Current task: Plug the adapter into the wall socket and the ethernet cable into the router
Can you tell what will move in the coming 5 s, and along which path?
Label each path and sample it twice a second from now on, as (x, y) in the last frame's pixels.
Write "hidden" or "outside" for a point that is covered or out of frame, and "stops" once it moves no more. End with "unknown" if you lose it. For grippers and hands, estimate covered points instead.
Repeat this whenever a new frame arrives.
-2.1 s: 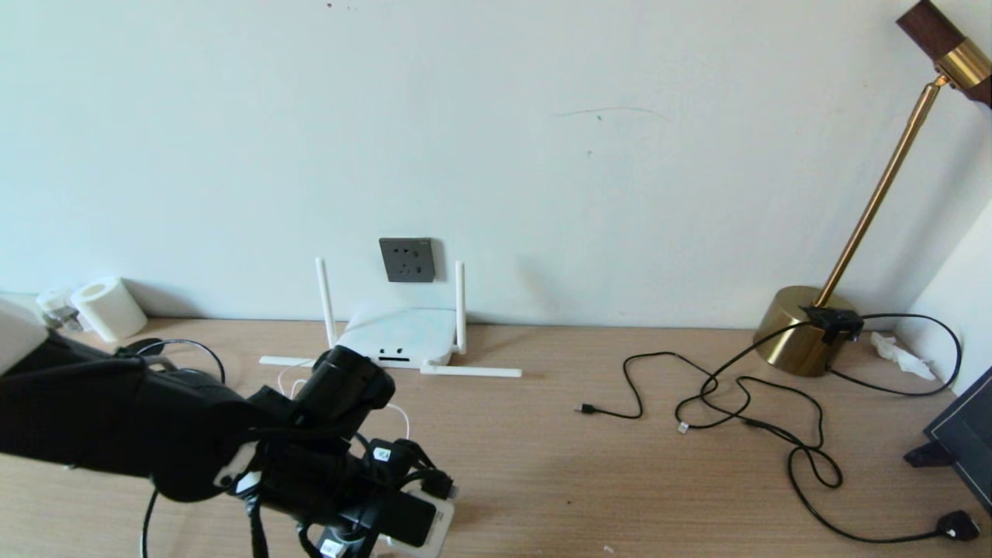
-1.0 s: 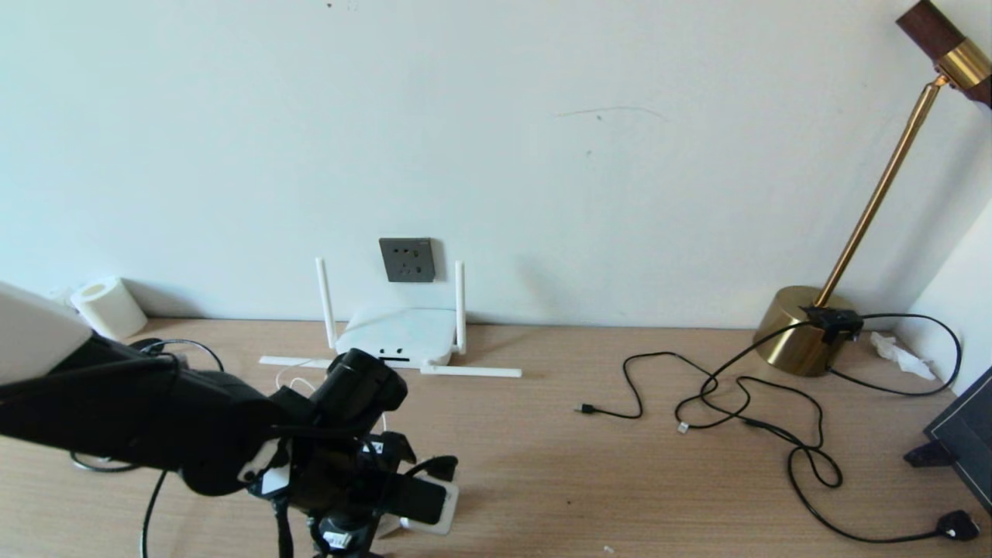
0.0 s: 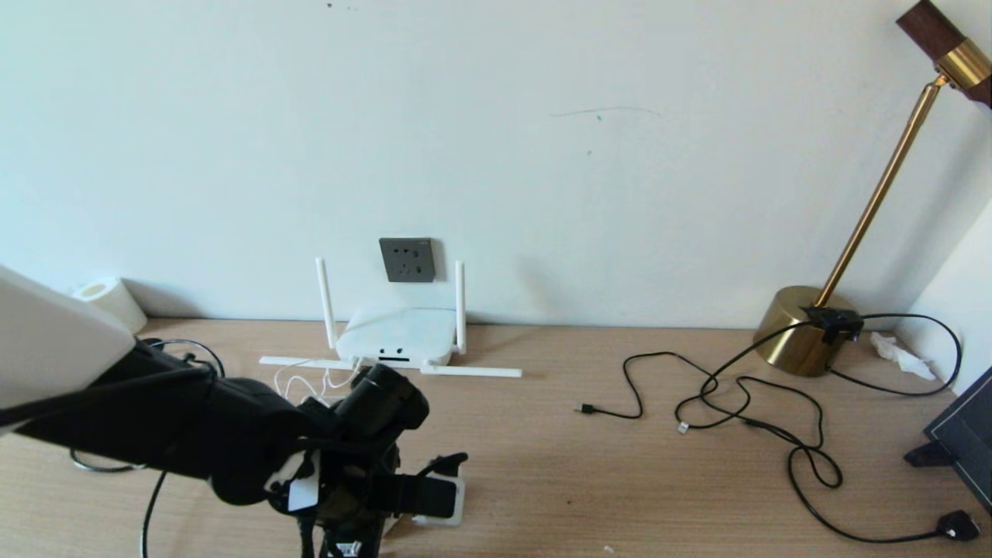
white power adapter: (372, 508) (372, 508) hidden hidden hidden hidden (327, 501) stops
robot's left gripper: (369, 501) (371, 501) (375, 501) (371, 508) (370, 501) (320, 509) (324, 446) (330, 417) (309, 444) (307, 469) (306, 465)

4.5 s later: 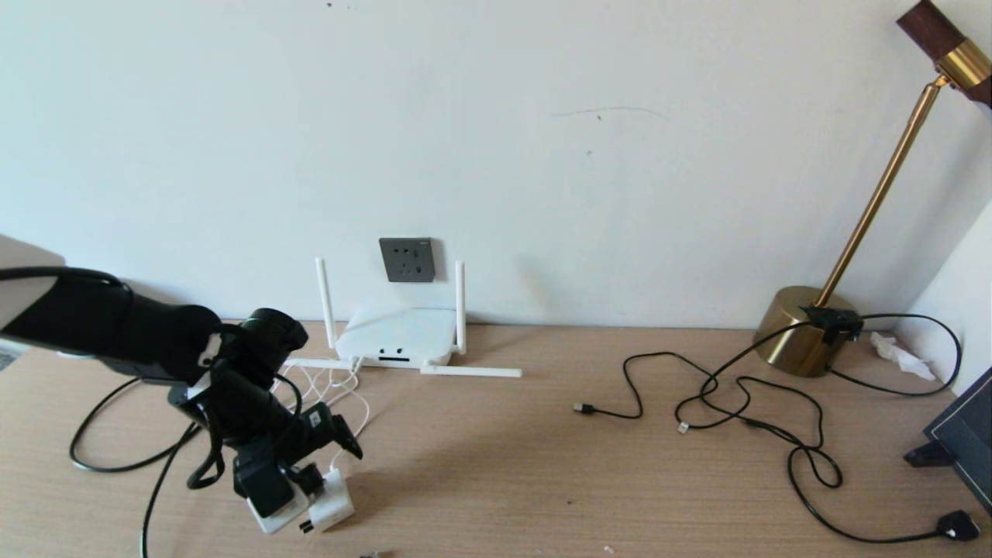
white power adapter: (327, 501) (328, 501) (328, 501) (331, 491) (344, 442) (353, 321) (347, 175) (428, 169) (577, 186) (639, 206) (702, 226)
robot's left gripper: (306, 469) (306, 465) (310, 474) (313, 482) (312, 464) (342, 318) (324, 182) (398, 177) (528, 189) (621, 206) (643, 227)
robot's right gripper: outside outside outside outside outside outside outside outside outside (785, 196) (743, 195)

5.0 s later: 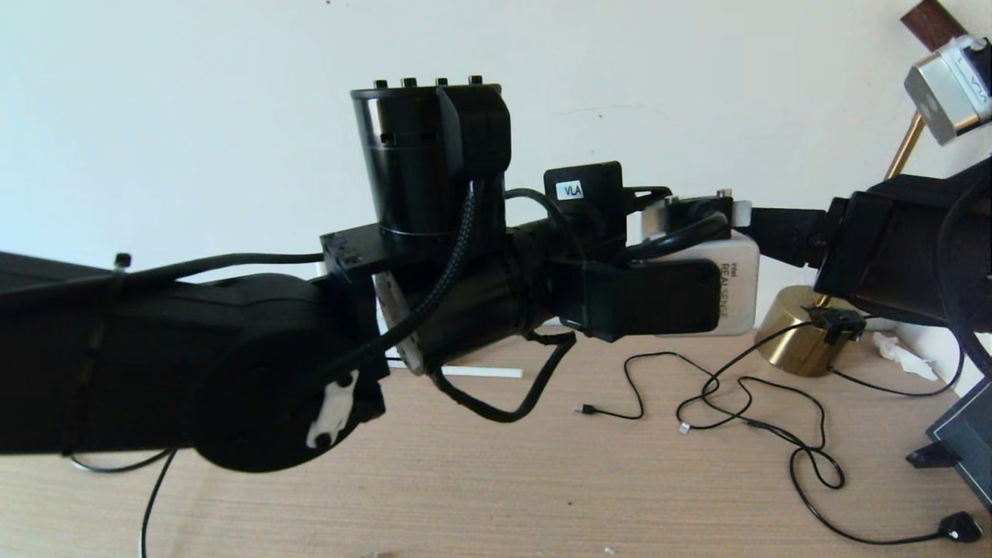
white power adapter: (702, 226) (693, 229) (684, 231) (684, 244) (703, 276) (691, 313) (674, 367) (661, 403) (627, 369) (606, 350) (604, 353)
robot's left gripper: (643, 227) (642, 230) (637, 246) (627, 269) (575, 263) (522, 385) (570, 365) (568, 327) (580, 329) (582, 332) (581, 338)
robot's right gripper: (743, 195) (739, 202) (736, 206) (742, 201) (775, 229) (764, 271) (741, 331) (731, 365) (696, 315) (666, 325) (671, 319)

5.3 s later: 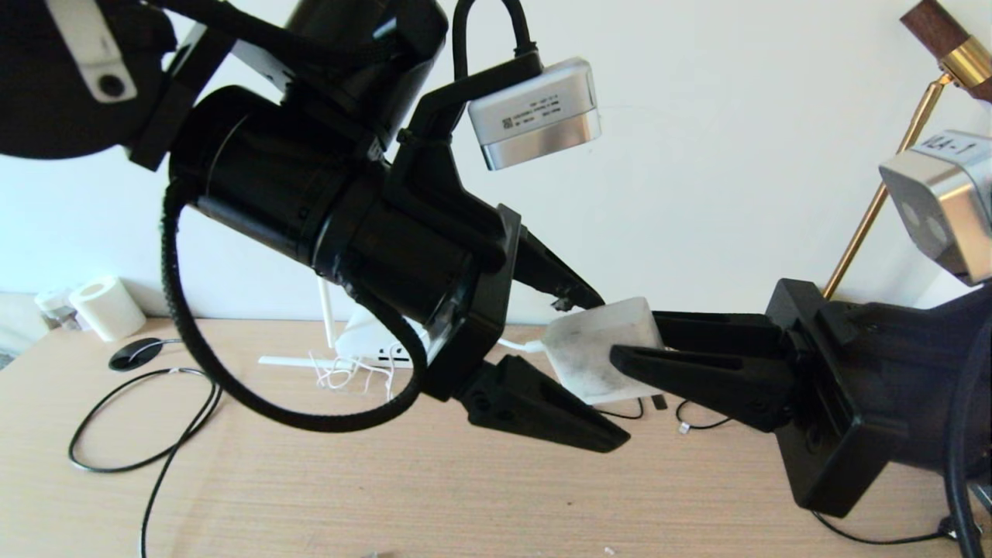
white power adapter: (606, 352) (599, 362) (604, 362) (607, 354) (551, 315) (439, 314) (321, 390) (317, 414) (333, 414) (350, 405) (362, 402)
robot's left gripper: (583, 338) (580, 339) (582, 343) (583, 343) (557, 318) (371, 266) (277, 381) (302, 413) (309, 426) (342, 414) (347, 424)
robot's right gripper: (671, 323) (667, 334) (667, 335) (667, 332) (691, 314) (738, 330) (917, 379) outside outside stops

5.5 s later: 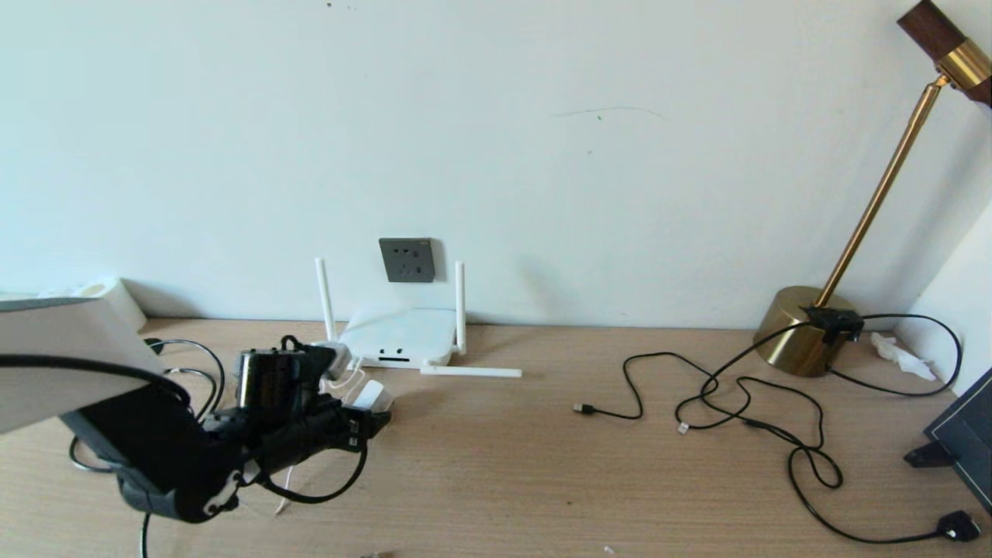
white power adapter: (369, 401) (370, 400) (369, 402) (367, 404) (366, 406) (366, 406) (366, 406) (368, 406) (374, 395) (382, 326) (375, 272)
robot's left gripper: (347, 410) (354, 398) (358, 390) (356, 379) (360, 378) (364, 385) (364, 390) (365, 391) (363, 392) (373, 312) (372, 267)

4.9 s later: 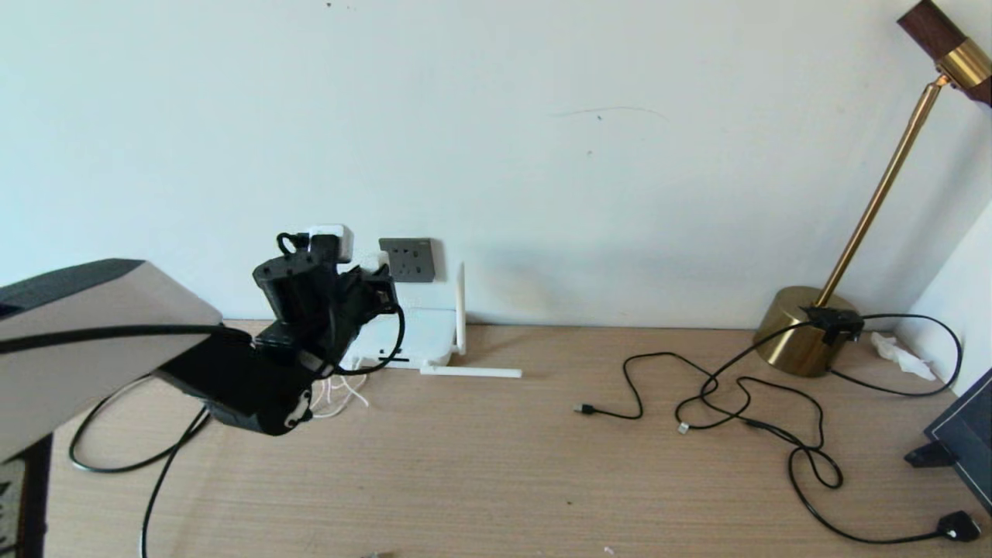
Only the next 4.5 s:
white power adapter: (374, 270) (384, 286) (390, 289) (387, 290) (378, 281) (372, 277) (370, 277) (369, 265) (373, 250) (375, 257)
robot's left gripper: (371, 267) (379, 289) (389, 294) (383, 295) (374, 283) (365, 280) (364, 279) (363, 267) (370, 254) (372, 260)

